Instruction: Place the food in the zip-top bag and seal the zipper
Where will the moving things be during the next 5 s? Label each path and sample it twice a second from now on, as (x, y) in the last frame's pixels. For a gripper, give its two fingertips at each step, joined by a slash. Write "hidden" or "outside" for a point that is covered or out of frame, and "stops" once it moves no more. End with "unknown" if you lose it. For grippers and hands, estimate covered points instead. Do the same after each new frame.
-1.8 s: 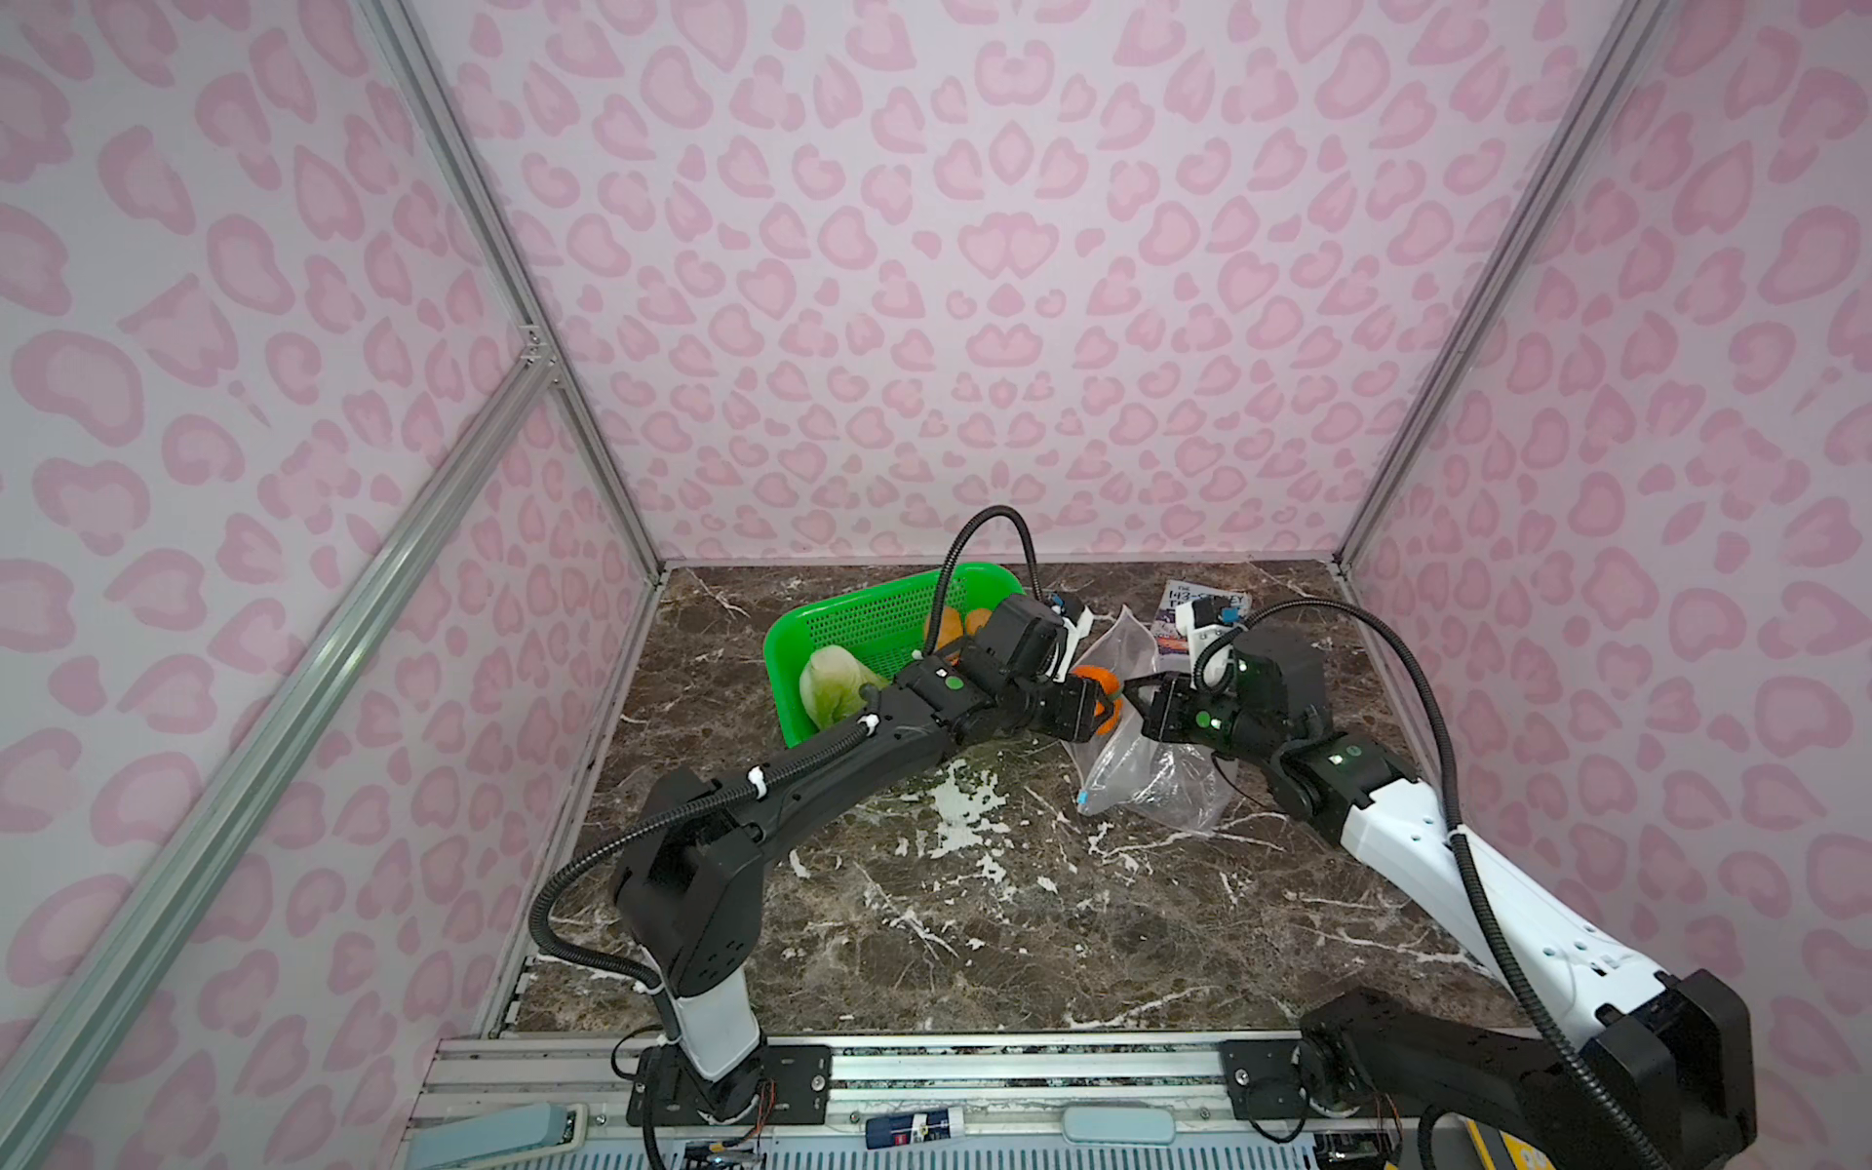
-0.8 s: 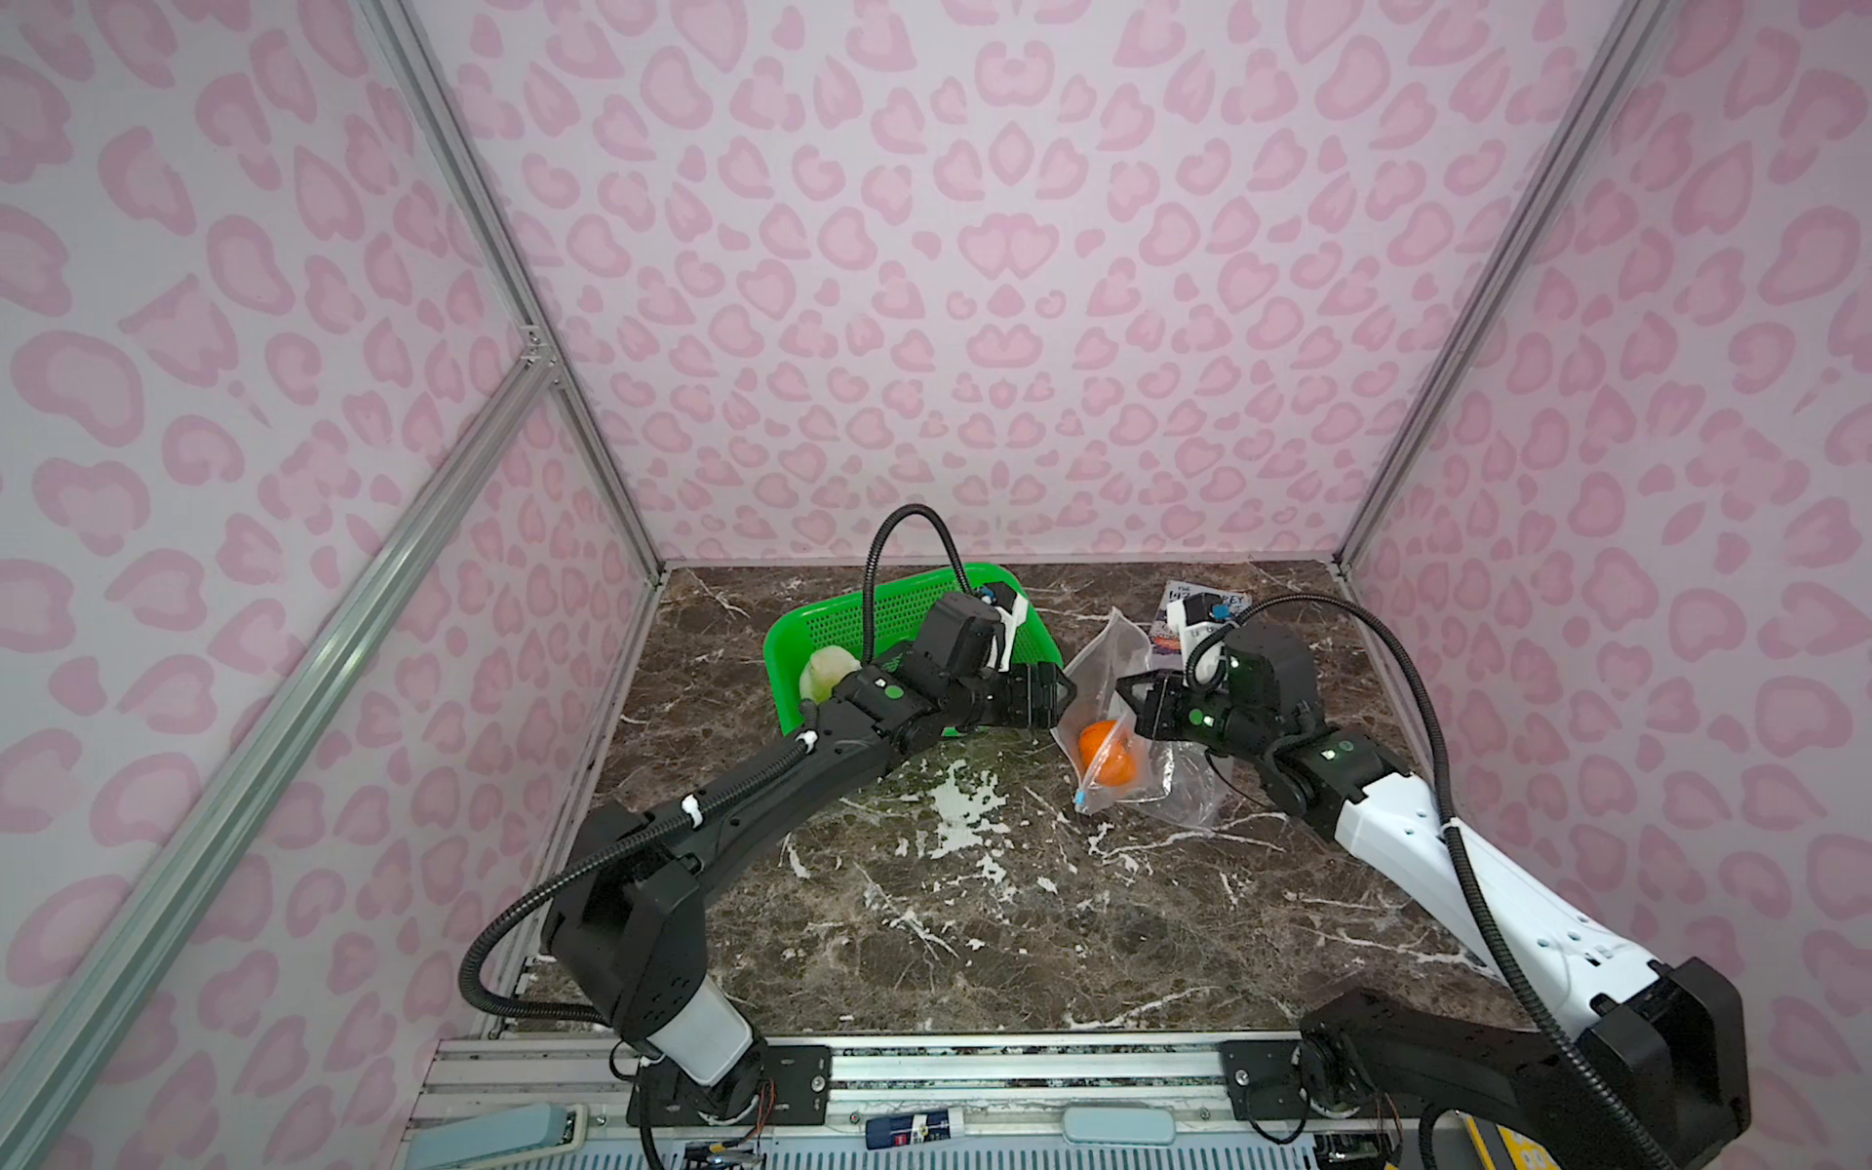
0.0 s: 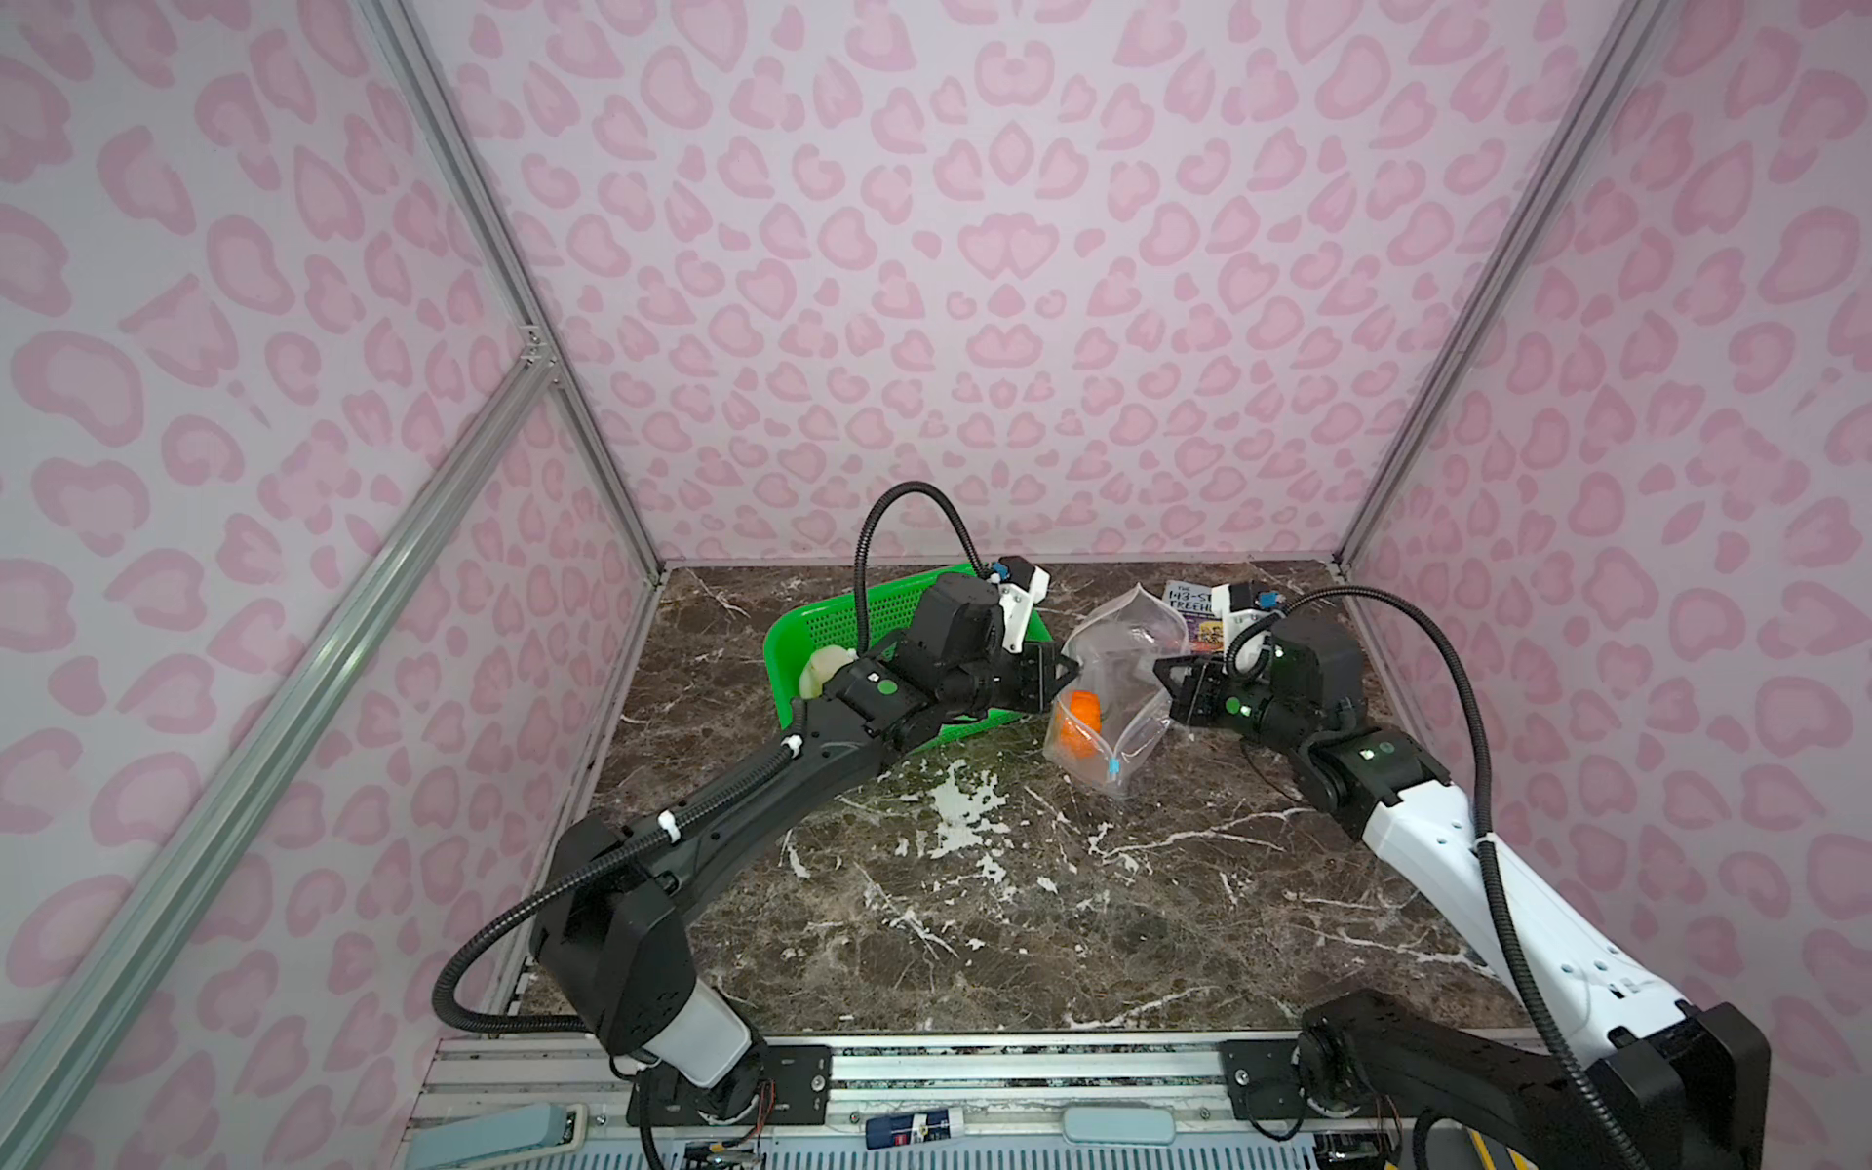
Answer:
orange round fruit: (1079, 722) (1068, 711) (1070, 711) (1071, 711) (1077, 713) (1159, 721) (1258, 784) (1223, 774) stops
clear zip-top bag: (1114, 690) (1109, 696) (1111, 694) (1116, 695) (1119, 696) (1183, 686) (1204, 724) (1174, 718) stops
robot's left gripper: (1077, 670)/(1078, 670) (1115, 672)/(1116, 672) (1118, 663)/(1120, 663) (1113, 670)/(1115, 671) (1115, 672)/(1117, 672) (1145, 656)/(1146, 656) (1103, 687)/(1105, 687) (1026, 660)/(1065, 657) (934, 622)/(974, 613) (914, 622)/(959, 615) (923, 632)/(967, 626)
robot's right gripper: (1156, 665)/(1158, 665) (1161, 643)/(1207, 648) (1155, 663)/(1206, 671) (1187, 675)/(1207, 681) (1152, 688)/(1167, 692) (1240, 643)/(1243, 643) (1223, 667)/(1226, 667) (1181, 664)/(1184, 664) stops

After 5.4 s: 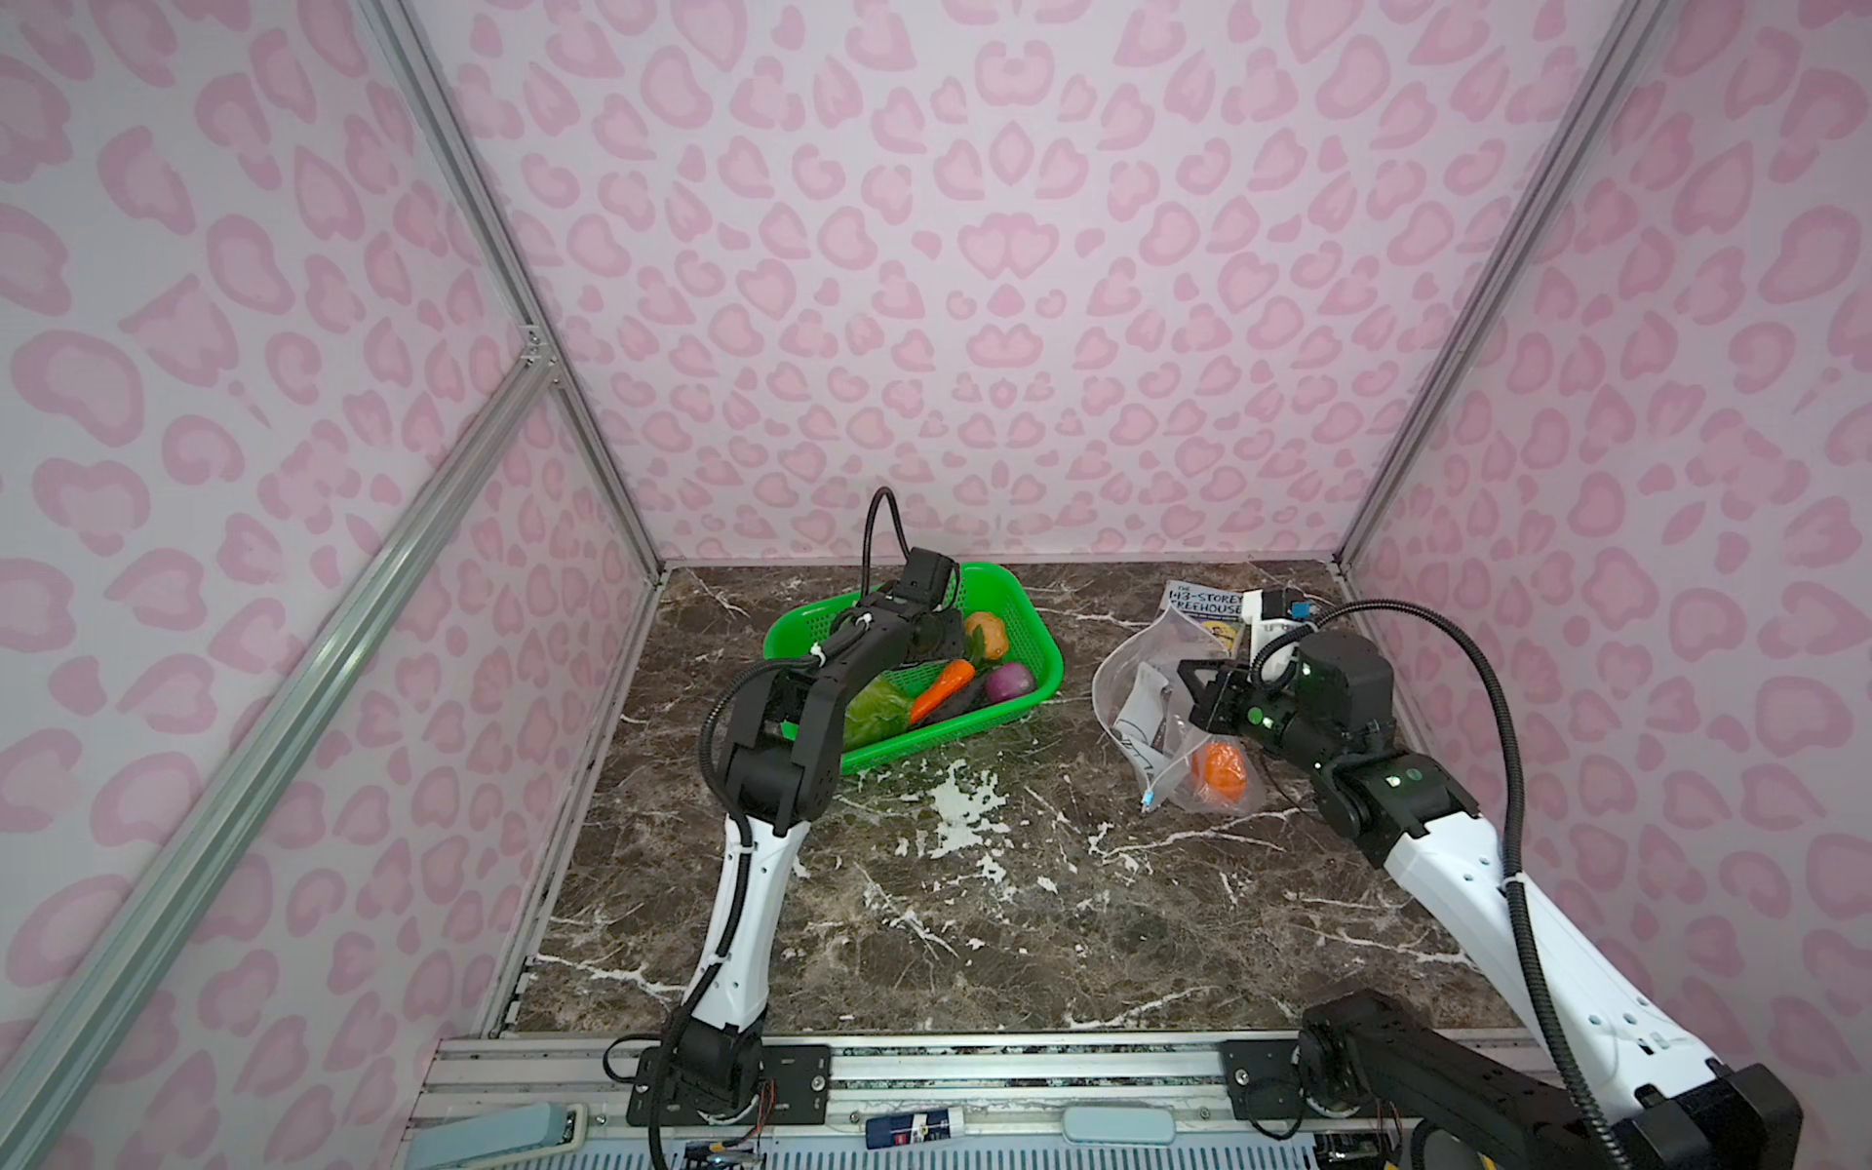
yellow-orange oval fruit: hidden (962, 620) (1040, 630) (1094, 657) (1105, 676) (1100, 713) (1114, 745) (1127, 754) (1132, 758) stops
toy carrot with green leaves: (942, 687) (942, 687) (942, 687) hidden (942, 687) (942, 687) (942, 687) (942, 687) hidden (951, 734) (951, 737)
orange-brown potato: (983, 635) (983, 635) hidden hidden (983, 635) (983, 635) (983, 635) (983, 635) (983, 635) (993, 665) (998, 680)
green plastic basket: (913, 667) (913, 667) (913, 667) (913, 667) (913, 667) (913, 667) (913, 667) (913, 667) (913, 667) (919, 699) (922, 716)
green toy cabbage: (851, 699) (851, 699) hidden (851, 699) (851, 699) (851, 699) (851, 699) (851, 699) (851, 699) (855, 731) (858, 748)
purple onion: (1006, 684) (1006, 684) hidden hidden hidden hidden hidden (1006, 684) (1006, 684) (1014, 720) (1019, 739)
dark purple eggplant: (954, 705) (954, 705) (954, 705) hidden hidden hidden hidden (954, 705) (954, 705) (960, 741) (963, 759)
robot's left gripper: (928, 644)/(956, 640) (929, 626)/(959, 622) (1033, 644)/(1060, 646) (1081, 678)/(1108, 681) (1097, 691)/(1128, 692) (1078, 724)/(1113, 726) (1084, 712)/(1132, 715) (1003, 666)/(1051, 661) (953, 693)/(998, 685) (941, 744)/(985, 736) (927, 759)/(975, 752)
robot's right gripper: (1180, 666)/(1182, 666) (1152, 673)/(1154, 674) (1122, 674)/(1124, 674) (1134, 658)/(1135, 658) (1145, 661)/(1147, 661) (1130, 689)/(1131, 690) (1132, 677)/(1133, 678) (1155, 672)/(1157, 672) (1165, 669)/(1167, 670) stops

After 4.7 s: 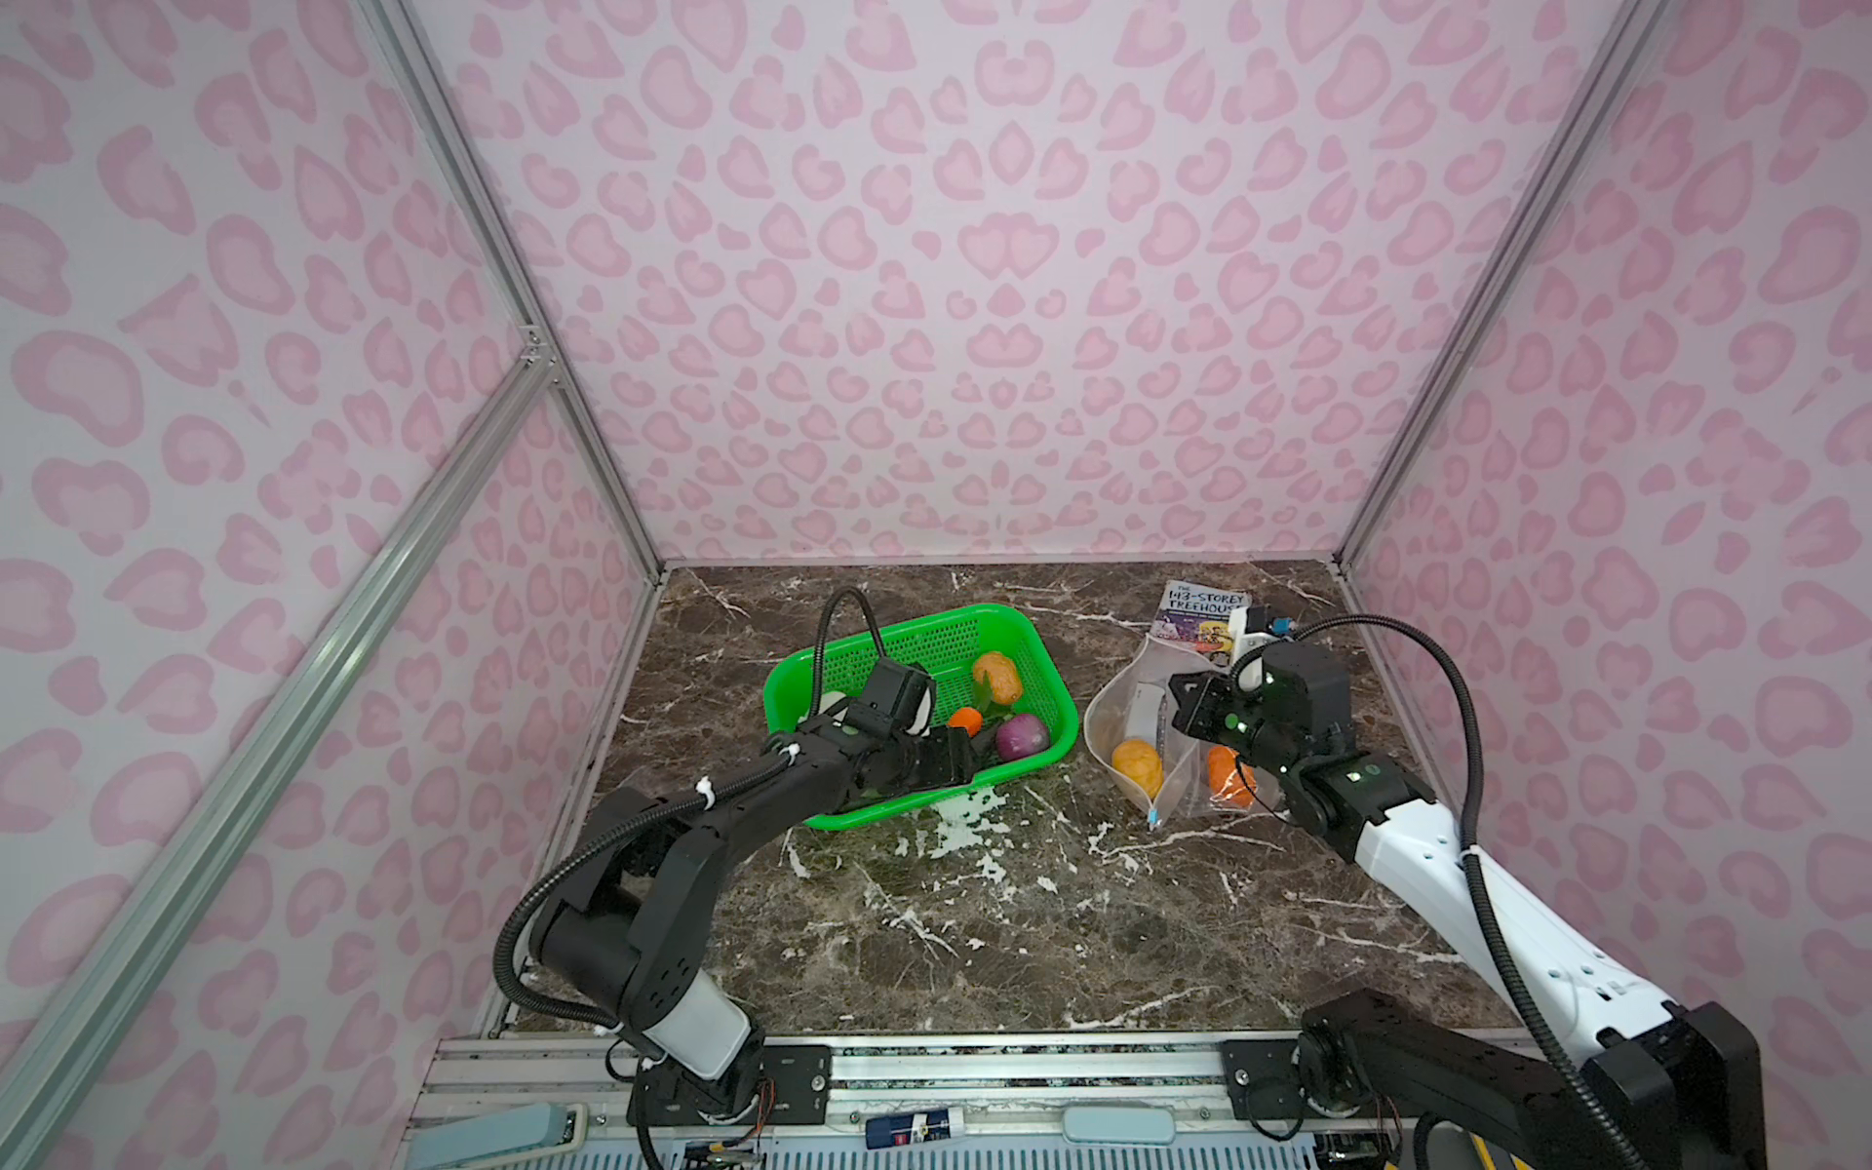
toy carrot with green leaves: (951, 734) (951, 739) (951, 744) (946, 749) (941, 750) (938, 730) (964, 677) (1051, 676) (1109, 696) (1139, 722) (1143, 731)
robot's left gripper: (934, 771)/(978, 763) (928, 694)/(975, 694) (937, 681)/(982, 694) (935, 714)/(977, 728) (935, 725)/(972, 736) (944, 691)/(968, 698) (959, 636)/(984, 641) (1067, 646)/(1091, 650) (1103, 655)/(1128, 656) (1134, 682)/(1160, 686) (1136, 697)/(1163, 703)

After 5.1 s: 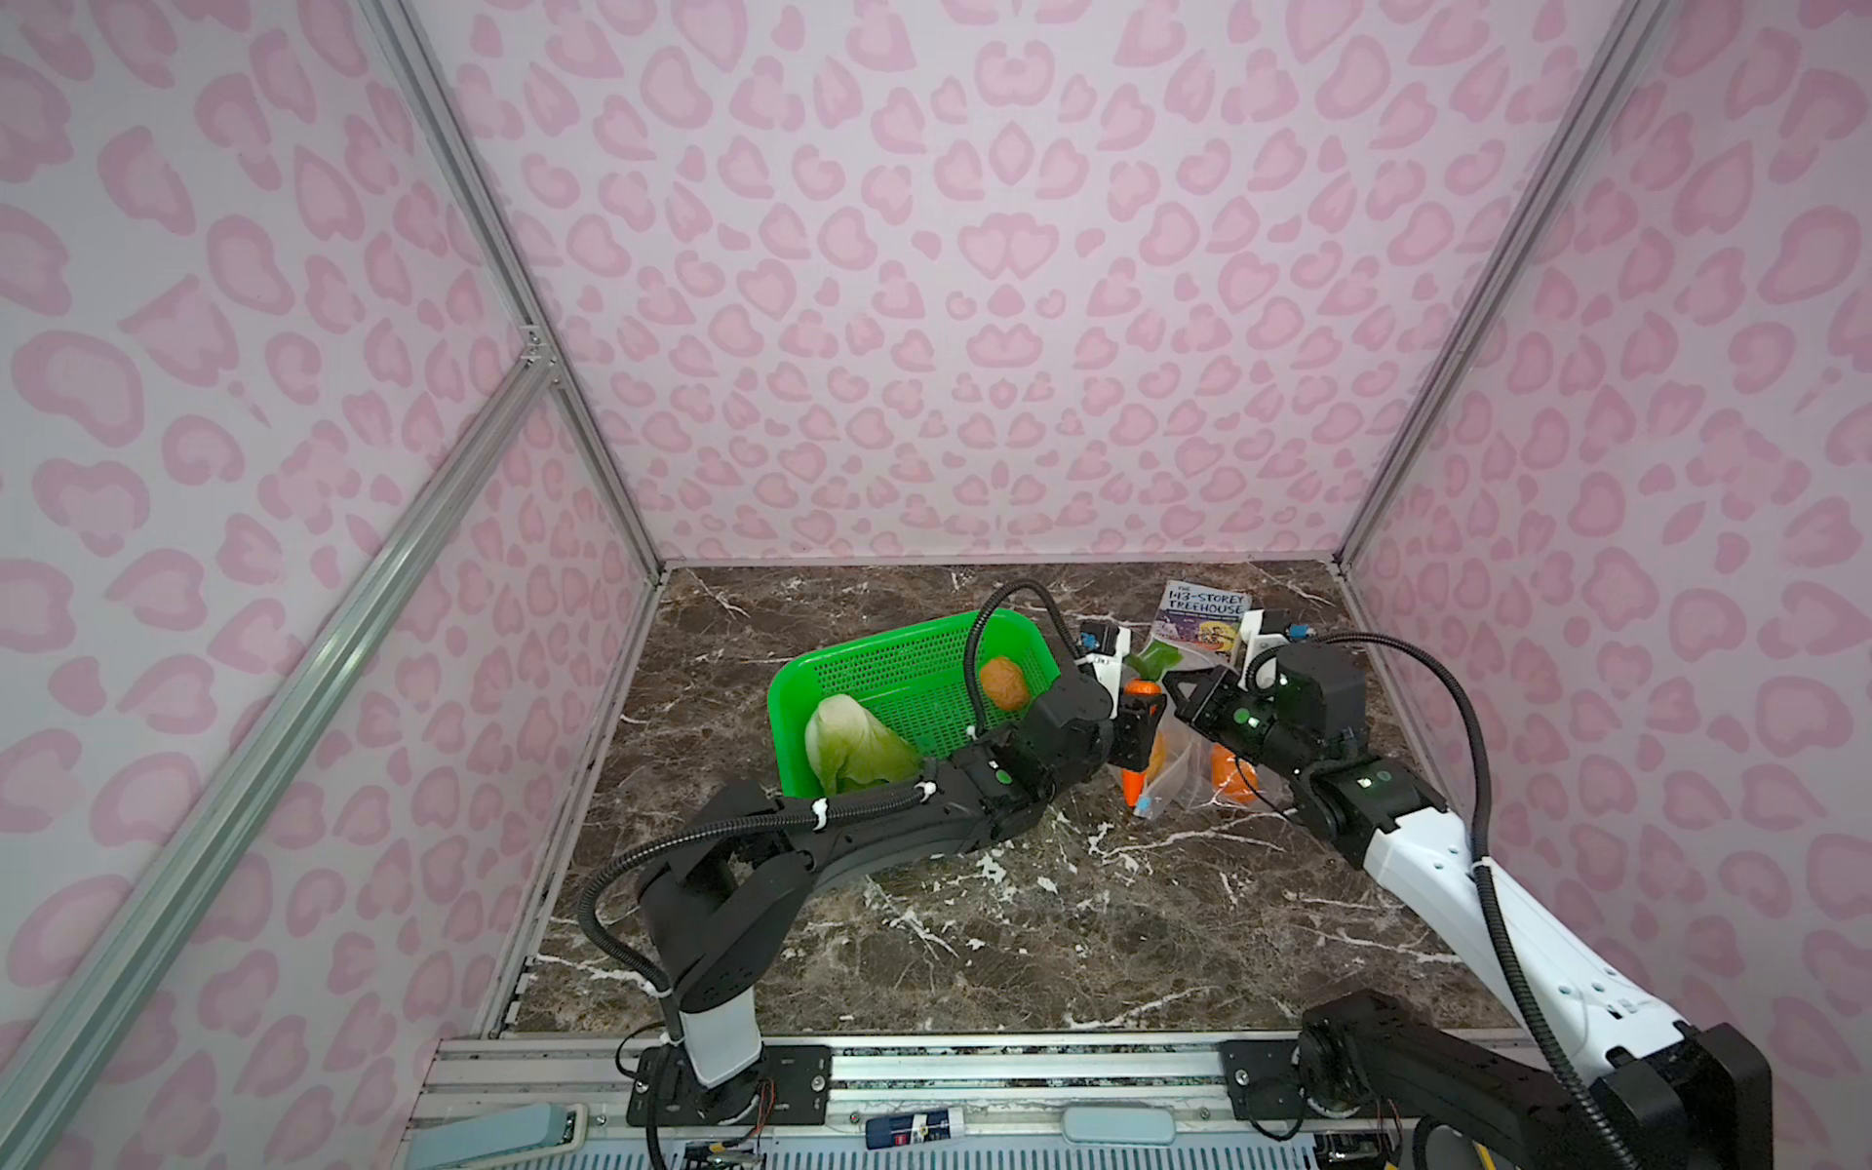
orange round fruit: (1231, 772) (1231, 772) (1230, 774) (1227, 774) (1225, 772) (1223, 769) (1218, 771) (1227, 771) (1252, 794) (1224, 801) (1199, 794)
clear zip-top bag: (1196, 746) (1188, 739) (1185, 731) (1188, 726) (1188, 727) (1188, 728) (1199, 718) (1237, 709) (1242, 722) (1206, 726) (1193, 721)
yellow-orange oval fruit: (1147, 760) (1143, 759) (1154, 764) (1166, 766) (1170, 765) (1173, 763) (1165, 757) (1185, 753) (1211, 777) (1178, 775) (1155, 762)
toy carrot with green leaves: (1141, 731) (1137, 697) (1139, 688) (1141, 698) (1141, 712) (1141, 725) (1176, 717) (1224, 708) (1225, 721) (1185, 722) (1167, 717)
robot's left gripper: (1137, 693)/(1165, 700) (1123, 653)/(1151, 655) (1135, 652)/(1161, 654) (1133, 682)/(1164, 686) (1113, 668)/(1160, 672) (1093, 700)/(1132, 703) (1126, 712)/(1127, 712) (1183, 669)/(1184, 669) (1225, 702)/(1226, 702) (1159, 669)/(1161, 669) (1075, 648)/(1105, 644)
robot's right gripper: (1166, 676)/(1167, 678) (1166, 684)/(1168, 685) (1162, 674)/(1164, 675) (1175, 668)/(1177, 670) (1177, 669)/(1179, 671) (1179, 670)/(1181, 671) (1188, 665)/(1190, 667) (1312, 655)/(1316, 656) (1281, 651)/(1284, 652) (1250, 672)/(1253, 673) (1245, 670)/(1248, 671)

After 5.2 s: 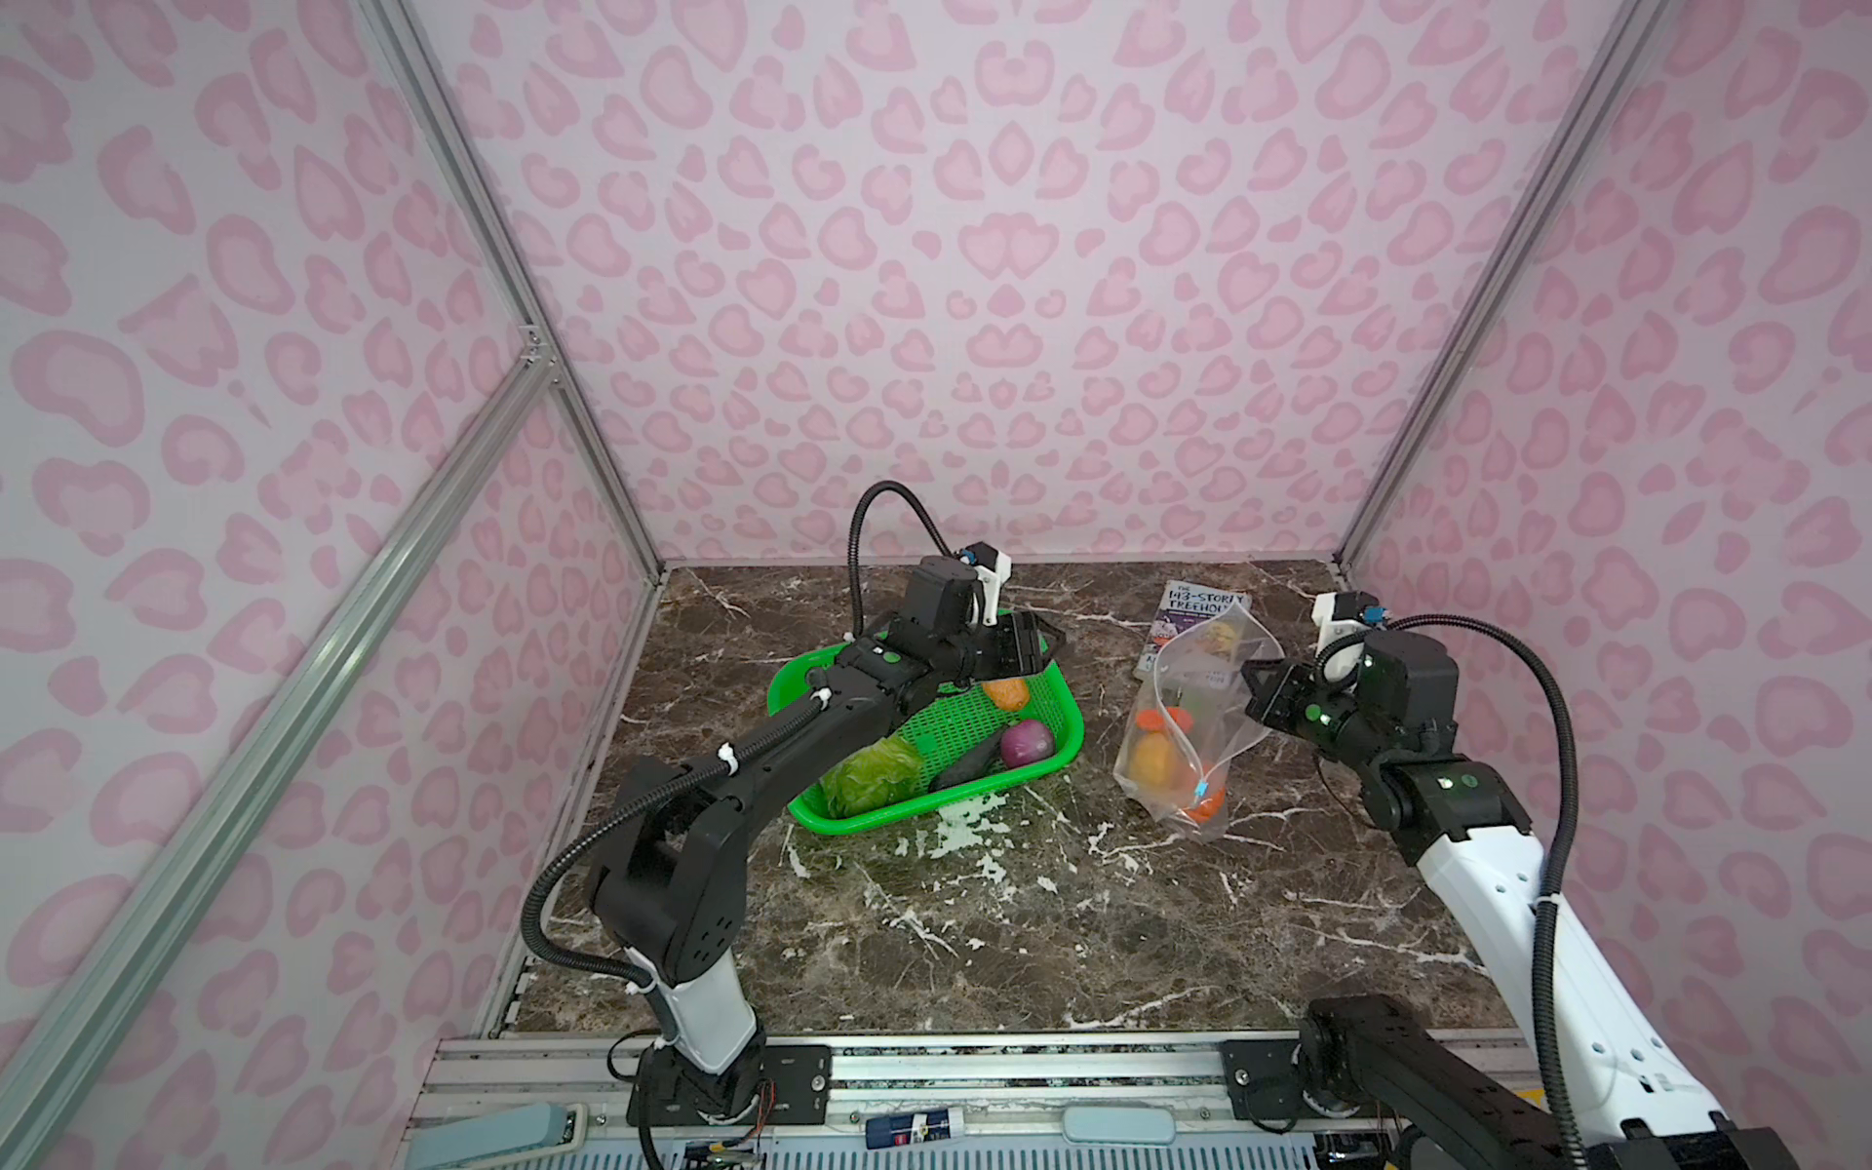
clear zip-top bag: (1193, 720) (1188, 728) (1185, 731) (1182, 731) (1184, 729) (1169, 733) (1151, 737) stops
yellow-orange oval fruit: (1155, 760) (1147, 766) (1144, 769) (1142, 769) (1143, 767) (1135, 771) (1124, 775) (1116, 775) (1122, 775) (1131, 775) (1138, 775)
toy carrot with green leaves: (1167, 717) (1161, 722) (1161, 722) (1159, 722) (1161, 722) (1150, 727) (1135, 732) stops
orange-brown potato: (1003, 684) (1003, 684) (1005, 684) (1004, 687) (999, 687) (994, 668) (1003, 647) (1064, 643) (1130, 671) (1121, 689) (1112, 708)
robot's left gripper: (1031, 645)/(1066, 639) (981, 665)/(1026, 657) (976, 670)/(1022, 662) (980, 683)/(1025, 675) (983, 683)/(1017, 676) (970, 672)/(1004, 667) (980, 640)/(1015, 636) (1056, 639)/(1092, 642) (1121, 667)/(1157, 671) (1105, 692)/(1143, 697) (1089, 697)/(1131, 707)
robot's right gripper: (1245, 666)/(1247, 666) (1235, 673)/(1238, 674) (1234, 677)/(1236, 677) (1222, 677)/(1224, 678) (1224, 674)/(1226, 675) (1235, 658)/(1237, 659) (1153, 669)/(1155, 670) stops

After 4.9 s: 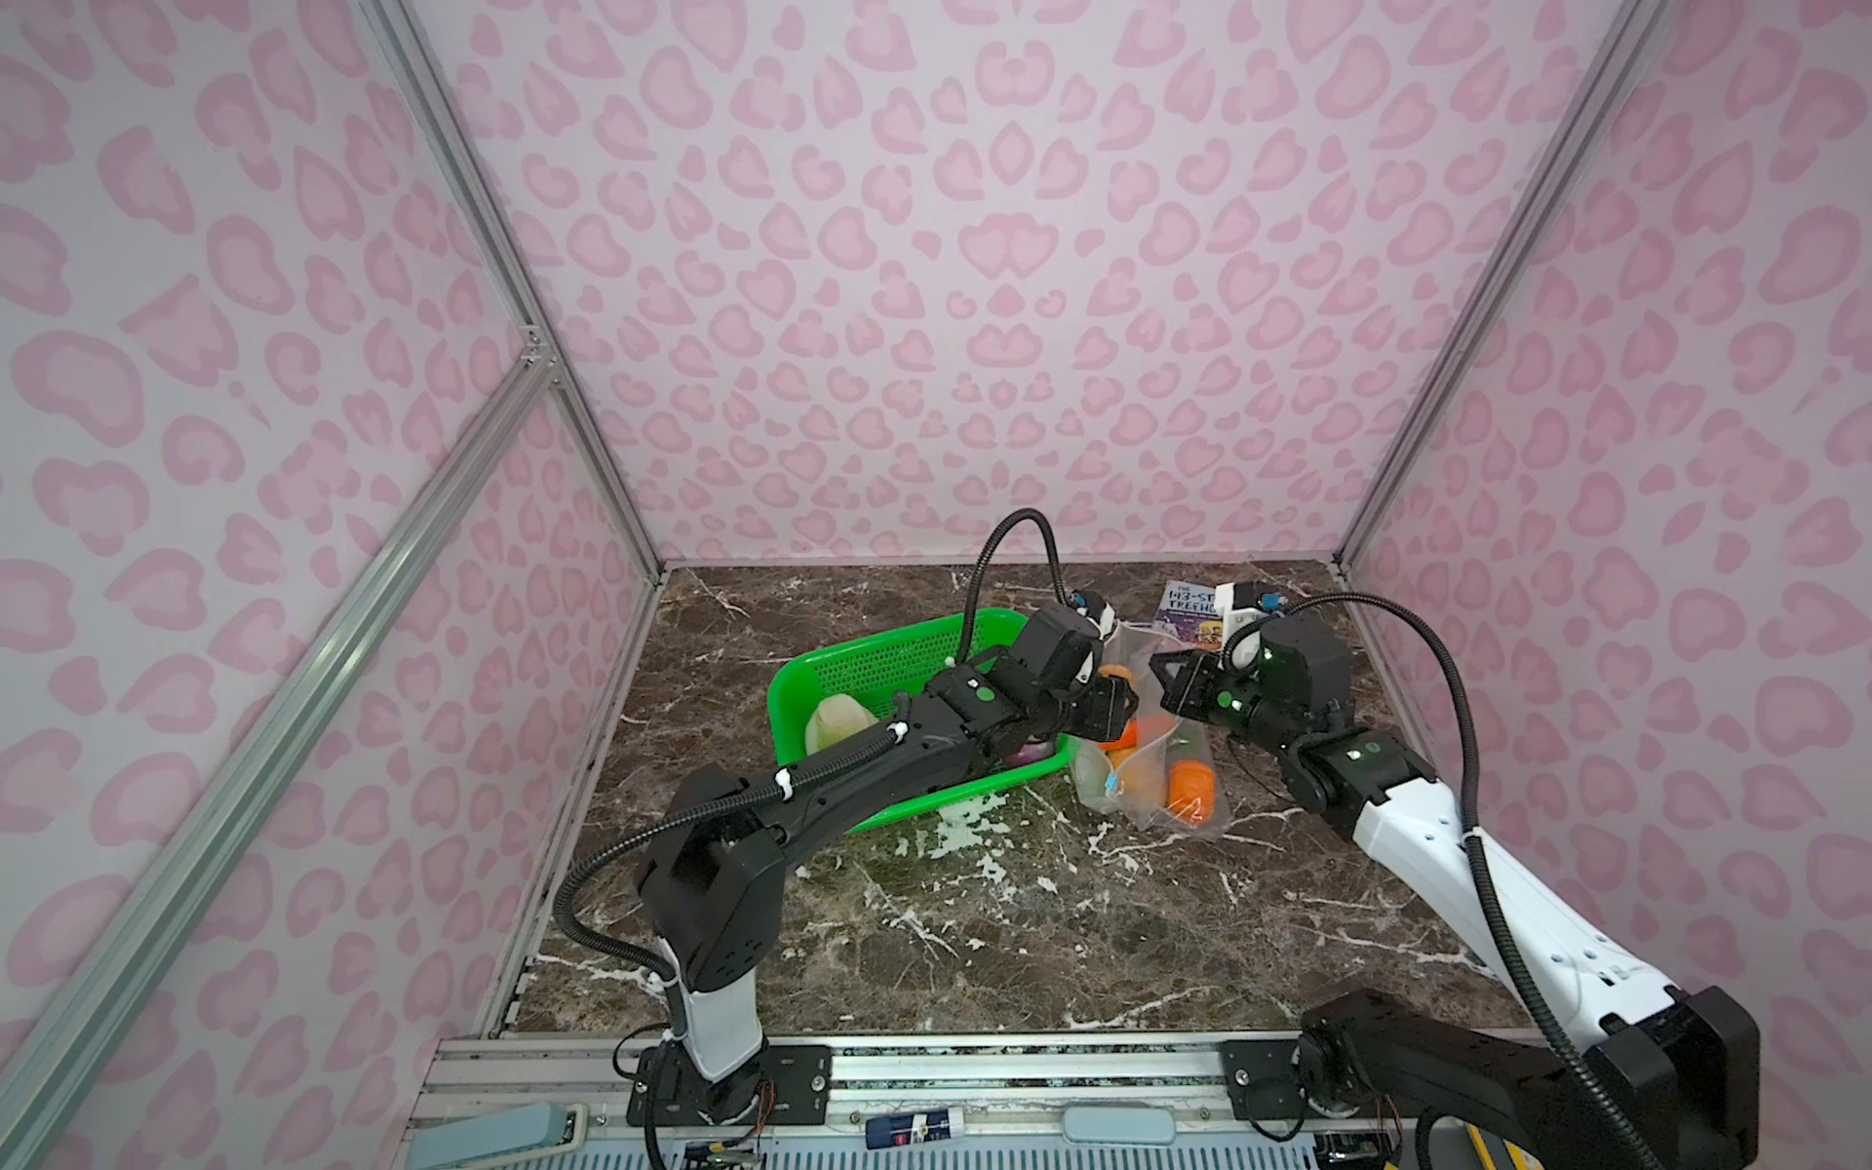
orange-brown potato: (1114, 702) (1113, 728) (1114, 756) (1118, 765) stops
purple onion: (1024, 743) (1024, 743) (1024, 743) (1024, 743) (1024, 743) (1024, 743) (1026, 743) (995, 749) (977, 752) (973, 759) (968, 766)
robot's left gripper: (1096, 693)/(1135, 702) (1085, 702)/(1136, 714) (1076, 674)/(1128, 684) (1000, 657)/(1051, 660) (966, 678)/(1017, 688) (991, 695)/(1034, 715) (997, 717)/(1037, 739) (984, 718)/(1024, 740) (969, 704)/(1017, 724) (957, 727)/(1019, 747) (951, 747)/(1009, 769)

